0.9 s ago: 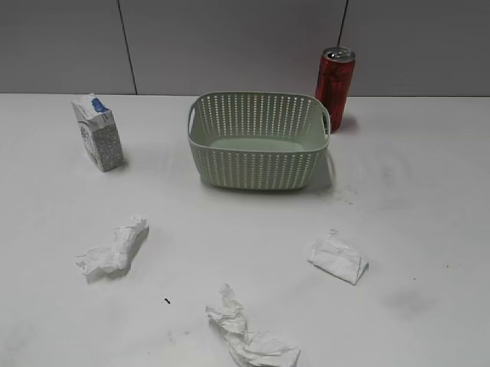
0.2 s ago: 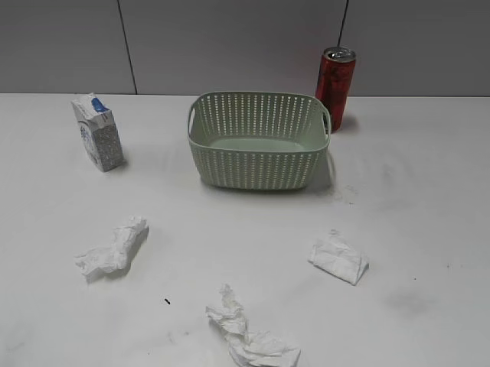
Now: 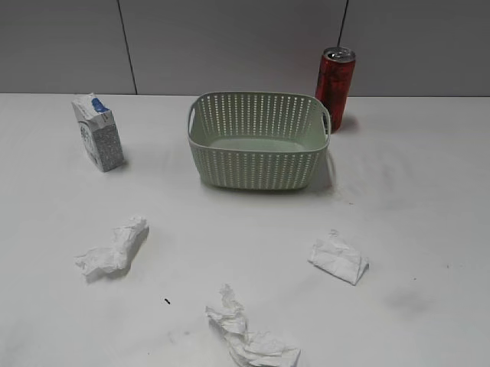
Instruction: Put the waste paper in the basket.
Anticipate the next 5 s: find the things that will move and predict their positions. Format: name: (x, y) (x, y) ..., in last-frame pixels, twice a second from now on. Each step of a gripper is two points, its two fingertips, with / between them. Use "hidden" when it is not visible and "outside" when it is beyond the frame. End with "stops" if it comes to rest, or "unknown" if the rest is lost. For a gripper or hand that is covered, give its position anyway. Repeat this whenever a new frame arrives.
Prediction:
folded white tissue: (338, 258) (338, 258) (338, 258) (338, 259) (338, 260) (346, 255) (348, 190) (293, 42) (265, 114) (250, 140) (250, 140)
robot's right gripper: outside outside (421, 260)/(464, 247) (331, 255)/(365, 235) (321, 264)/(350, 242) (331, 258)/(340, 252) (336, 179)/(336, 179) (285, 20)/(285, 20) (255, 98)/(272, 90) (246, 101)/(284, 85) (279, 100)/(320, 83)

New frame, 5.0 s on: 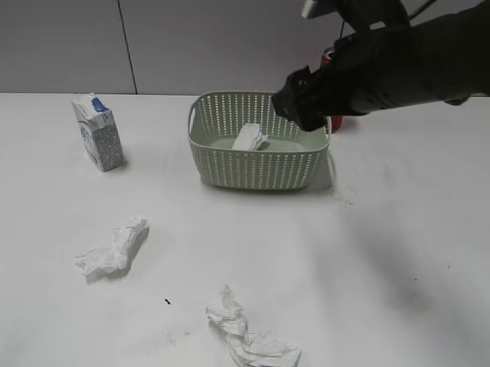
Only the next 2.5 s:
robot's right gripper: (279, 100)/(320, 83) (337, 244)/(376, 221) (457, 261)/outside outside outside outside

